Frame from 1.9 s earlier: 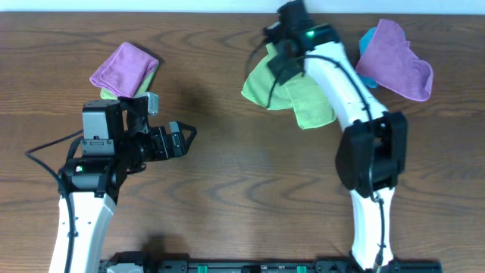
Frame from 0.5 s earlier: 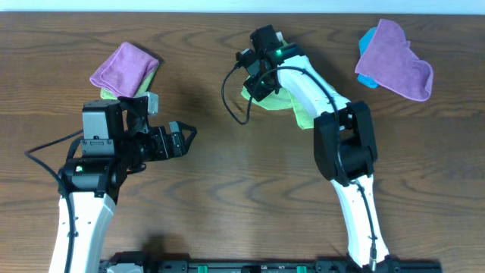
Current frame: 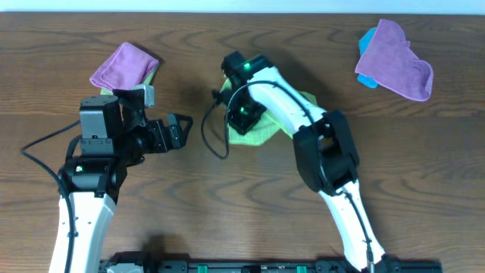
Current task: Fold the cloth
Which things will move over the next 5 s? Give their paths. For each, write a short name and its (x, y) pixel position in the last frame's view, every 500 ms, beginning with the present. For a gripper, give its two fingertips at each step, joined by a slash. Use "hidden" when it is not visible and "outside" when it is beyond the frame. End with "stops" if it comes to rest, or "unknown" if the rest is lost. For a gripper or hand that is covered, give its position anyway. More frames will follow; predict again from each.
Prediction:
green cloth: (269, 111) (261, 127) (269, 151) (274, 152) (274, 152) (274, 152) (274, 152) (274, 152) (274, 152) (274, 152) (270, 149)
robot's left gripper: (160, 122)/(191, 120) (146, 115)/(179, 111) (152, 117)/(183, 112) (180, 124)/(208, 122) (203, 149)/(231, 150) (222, 154)/(245, 150) (214, 155)/(236, 148) (215, 154)/(238, 148) (218, 157)/(240, 151) (228, 153)/(242, 148) (239, 138)/(240, 138)
robot's right gripper: (240, 134)/(240, 134) (252, 151)/(252, 151) (274, 176)/(280, 171) (302, 157)/(316, 150) (323, 148)/(337, 144) stops

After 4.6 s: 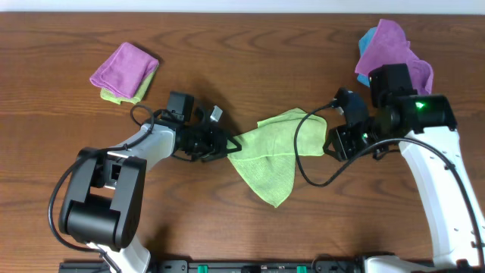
green cloth: (274, 152) (269, 148) (265, 144) (263, 143) (263, 143) (263, 143) (264, 142) (268, 136) (276, 108) (282, 77) (276, 46)
robot's left gripper: (231, 152)/(240, 149) (239, 129)/(239, 129) (219, 115)/(219, 115) (216, 121)/(217, 121) (216, 122)/(217, 121) (218, 122)/(218, 122) (219, 122)/(219, 122) (222, 100)/(222, 100) (220, 70)/(220, 70) (217, 42)/(217, 41) (210, 15)/(211, 15)
robot's right gripper: (325, 149)/(339, 145) (323, 150)/(335, 147) (298, 181)/(308, 180) (285, 192)/(296, 195) (271, 192)/(283, 197) (260, 187)/(272, 193) (250, 184)/(258, 188) (262, 176)/(262, 176) (285, 123)/(285, 123) (314, 69)/(314, 69) (314, 22)/(314, 22)

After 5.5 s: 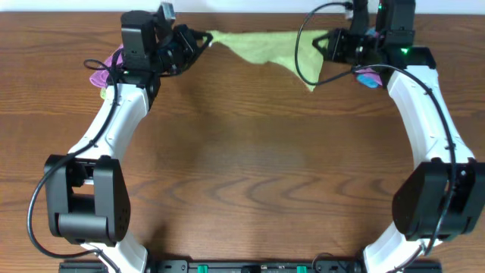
green cloth: (275, 51) (269, 79) (261, 96) (276, 52) (267, 96) (275, 73) (259, 81) (252, 114) stops
robot's left gripper: (209, 41)/(210, 40) (210, 91)/(211, 90) (210, 110)/(210, 110) (216, 66)/(216, 65) (214, 106)/(215, 105) (203, 67)/(204, 67) (199, 104)/(199, 104) (195, 127)/(195, 127) (196, 149)/(204, 144) (201, 160)/(211, 152) (204, 155)/(214, 147)
robot's right gripper: (314, 45)/(314, 45) (313, 83)/(313, 83) (300, 103)/(300, 103) (315, 34)/(315, 34) (311, 103)/(311, 103) (312, 50)/(312, 50) (310, 82)/(310, 82) (304, 127)/(304, 127) (302, 126)/(302, 126) stops

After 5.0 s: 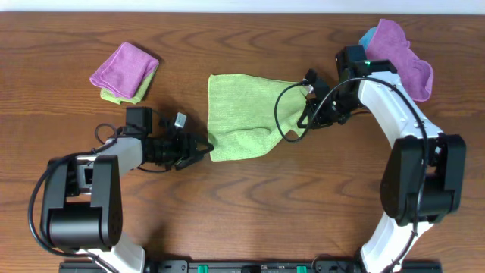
green cloth: (252, 114) (252, 114) (253, 114) (256, 118) (258, 125) (256, 132) (255, 138) (253, 128) (252, 119) (253, 115) (254, 111)
robot's left gripper: (204, 155)/(214, 147) (213, 153)/(225, 146) (225, 148)/(231, 144) (225, 137)/(225, 137) (221, 137)/(221, 137) (218, 145)/(218, 145) (209, 154)/(209, 153) (206, 134)/(206, 133) (199, 124)/(199, 124) (203, 111)/(203, 111) (200, 108)/(201, 108)
robot's right gripper: (299, 125)/(299, 125) (299, 125)/(299, 125) (299, 125)/(299, 125) (301, 130)/(301, 130) (303, 167)/(303, 167) (303, 173)/(303, 173) (307, 177)/(307, 177) (305, 149)/(305, 149) (306, 120)/(306, 120) (300, 106)/(300, 106) (300, 101)/(300, 101)

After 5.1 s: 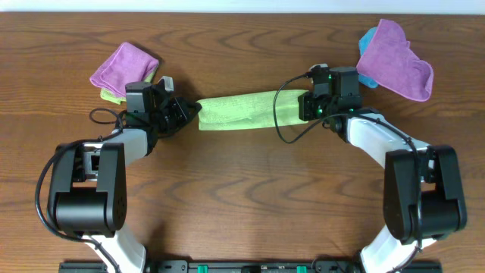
robot's left gripper: (199, 106)/(200, 106) (199, 104)/(199, 103) (191, 102)/(205, 91) (194, 82)/(194, 82) (218, 103)/(218, 103) (212, 109)/(212, 108) (211, 113)/(211, 113) (211, 114)/(211, 114) (211, 114)/(212, 114) (212, 115)/(212, 114) (214, 111)/(214, 111)
robot's right gripper: (300, 98)/(300, 98) (298, 96)/(298, 96) (291, 96)/(307, 95) (308, 95)/(329, 99) (308, 95)/(325, 104) (304, 93)/(319, 102) (297, 95)/(312, 104) (290, 95)/(305, 104) (283, 99)/(286, 101) (285, 97)/(285, 97) (274, 89)/(274, 89)

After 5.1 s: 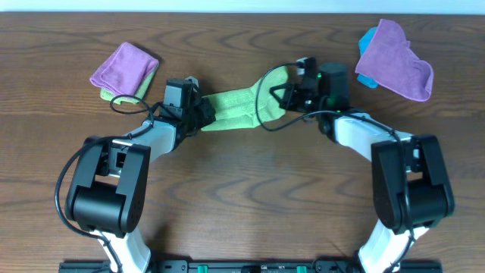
green cloth: (247, 105) (234, 105) (230, 107) (227, 107) (222, 107) stops
robot's left gripper: (214, 111)/(214, 111) (214, 111)/(214, 111) (216, 109)/(216, 108) (192, 83)/(192, 83) (182, 81)/(182, 81) (181, 81)/(182, 81) (158, 90)/(182, 78) (160, 111)/(184, 95) (173, 130)/(192, 110) (185, 142)/(200, 120) (197, 135)/(210, 114)
robot's right gripper: (270, 90)/(270, 90) (238, 91)/(238, 91) (232, 94)/(232, 94) (223, 93)/(223, 93) (207, 102)/(217, 101) (186, 109)/(198, 106) (214, 89)/(240, 86) (272, 104)/(304, 99) (321, 176)/(355, 169) (322, 189)/(357, 179) (322, 189)/(357, 179)

